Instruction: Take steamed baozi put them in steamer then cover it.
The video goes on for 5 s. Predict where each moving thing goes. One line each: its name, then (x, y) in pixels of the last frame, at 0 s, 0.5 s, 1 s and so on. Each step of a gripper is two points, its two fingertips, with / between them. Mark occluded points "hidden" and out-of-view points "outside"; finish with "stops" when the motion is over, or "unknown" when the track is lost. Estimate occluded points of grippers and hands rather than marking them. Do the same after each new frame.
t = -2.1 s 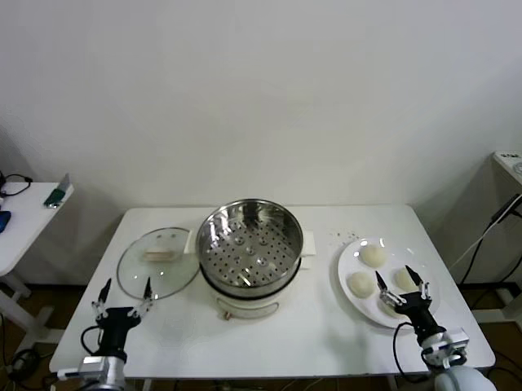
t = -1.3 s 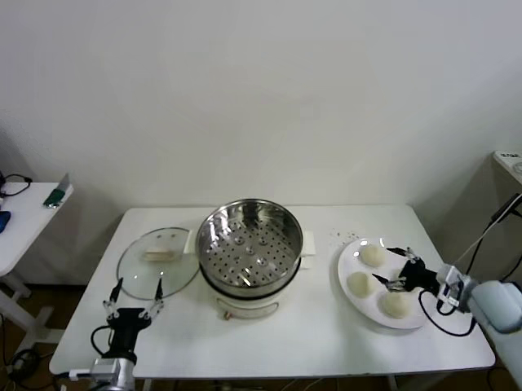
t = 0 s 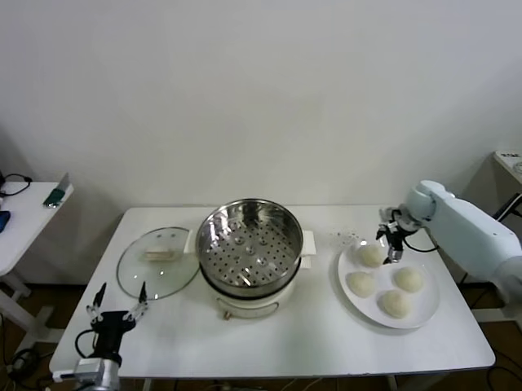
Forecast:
white baozi: (373, 255) (371, 255) (369, 254) (368, 235) (326, 197) (276, 193) (253, 217) (252, 230) stops
robot's left gripper: (104, 283)/(142, 281) (102, 284)/(141, 282) (101, 284)/(139, 282) (99, 285)/(138, 284) (102, 288)/(141, 287) (105, 288)/(144, 286) (103, 294)/(142, 291) (103, 298)/(142, 294) (104, 298)/(142, 294) (105, 299)/(143, 295) (108, 295)/(146, 292)
robot's right gripper: (379, 241)/(385, 266) (374, 245)/(381, 268) (372, 246)/(378, 267) (364, 226)/(374, 246) (316, 184)/(336, 201) (261, 191)/(287, 197) (242, 218)/(268, 218) (240, 229)/(268, 228) (243, 220)/(273, 221) (290, 190)/(317, 207) (352, 227)/(367, 255)

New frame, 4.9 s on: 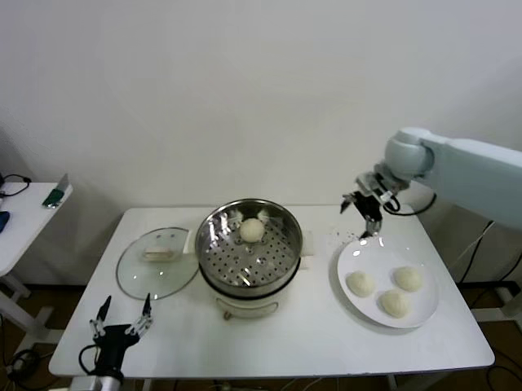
white baozi: (360, 283) (360, 283) (360, 283) (360, 282) (345, 268) (307, 234) (270, 199) (252, 211) (238, 235) (227, 254) (227, 254)
robot's right gripper: (345, 217)/(362, 244) (365, 254)/(376, 282) (364, 270)/(372, 297) (361, 275)/(367, 298) (362, 263)/(367, 286) (341, 200)/(344, 222) (277, 180)/(279, 203) (237, 209)/(240, 232) (230, 237)/(234, 260) (230, 240)/(235, 267) (256, 216)/(264, 243)

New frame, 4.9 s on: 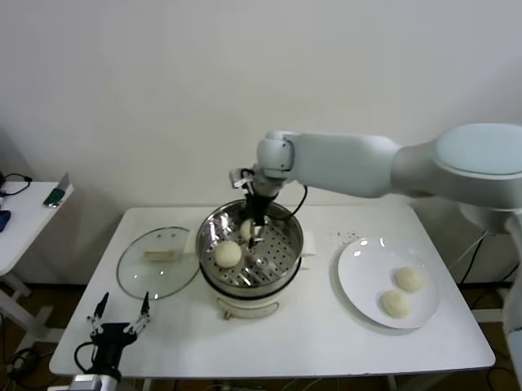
white baozi: (396, 304) (396, 304) (396, 304) (396, 304) (396, 304) (394, 299) (360, 239) (327, 239) (293, 255) (260, 270) (254, 273)
robot's left gripper: (106, 293)/(145, 292) (110, 292)/(148, 291) (108, 294)/(147, 293) (106, 299)/(145, 296) (105, 304)/(144, 301) (102, 308)/(141, 304) (100, 307)/(140, 304) (102, 305)/(141, 303) (103, 300)/(142, 298) (108, 293)/(147, 292) (109, 296)/(148, 295)
robot's right gripper: (246, 221)/(253, 248) (311, 220)/(322, 248) (372, 258)/(383, 287) (392, 288)/(404, 317) (393, 292)/(404, 321) (392, 289)/(402, 313) (356, 232)/(376, 252) (293, 211)/(321, 219) (250, 249)/(280, 249) (243, 276)/(274, 273) (242, 268)/(275, 265)

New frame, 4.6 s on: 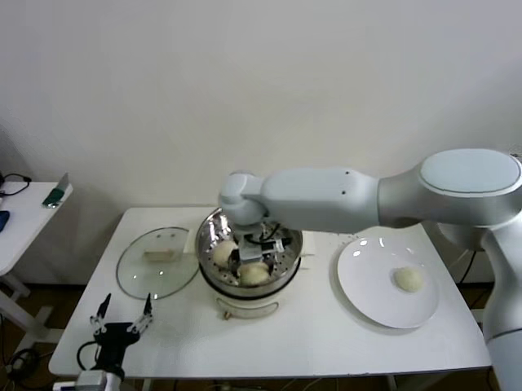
white baozi: (409, 279) (409, 279) (409, 279) (409, 279) (409, 279) (409, 279) (409, 277) (399, 262) (351, 213) (301, 201) (276, 223)
robot's left gripper: (109, 293)/(148, 293) (110, 295)/(149, 295) (112, 295)/(150, 295) (109, 298)/(148, 298) (104, 307)/(144, 307) (103, 311)/(143, 311) (104, 310)/(144, 310) (105, 310)/(145, 310) (116, 304)/(155, 304) (122, 297)/(161, 298) (119, 296)/(158, 297)
robot's right gripper: (241, 277)/(273, 273) (245, 262)/(279, 259) (294, 214)/(323, 231) (371, 224)/(386, 252) (409, 259)/(419, 287) (414, 265)/(422, 292) (408, 269)/(415, 293) (404, 257)/(410, 279) (359, 199)/(363, 221) (300, 188)/(303, 211) (275, 214)/(279, 236)

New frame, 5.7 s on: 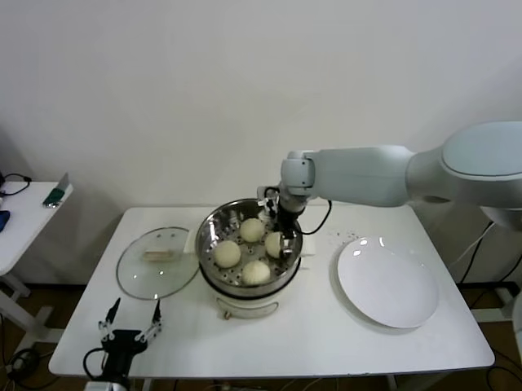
robot's left gripper: (118, 298)/(157, 299) (119, 297)/(158, 299) (116, 294)/(155, 296) (111, 285)/(151, 288) (107, 273)/(147, 280) (117, 262)/(145, 279) (148, 254)/(156, 275) (152, 242)/(157, 261) (152, 234)/(156, 253) (152, 229)/(156, 248) (153, 228)/(158, 245)
robot's right gripper: (279, 234)/(284, 258) (277, 225)/(282, 251) (276, 194)/(279, 222) (285, 174)/(277, 203) (322, 179)/(302, 200) (360, 207)/(334, 219) (387, 241)/(360, 248) (396, 257)/(368, 263) (394, 255)/(365, 261) (386, 250)/(358, 258) (382, 251)/(355, 258)

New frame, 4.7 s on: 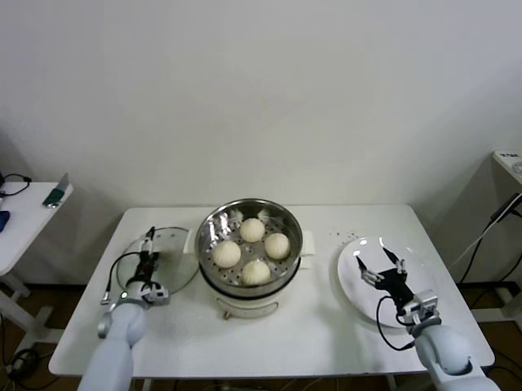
round glass lid: (158, 263) (156, 262) (151, 260) (134, 256) (114, 252) (145, 235) (186, 229) (223, 233) (240, 238) (248, 242) (250, 244)
robot's left gripper: (153, 227)/(157, 246) (154, 231)/(157, 243) (154, 236)/(155, 238) (133, 230)/(133, 232) (100, 222)/(101, 223) (124, 193)/(125, 196) (182, 196)/(183, 199) (218, 195)/(219, 198) (240, 203)/(240, 205) (245, 207)/(245, 210) (248, 210)/(248, 212)
robot's right gripper: (384, 250)/(357, 258) (381, 252)/(354, 260) (381, 251)/(354, 259) (385, 247)/(358, 255) (383, 245)/(357, 254) (376, 242)/(350, 251) (372, 236)/(346, 245) stops

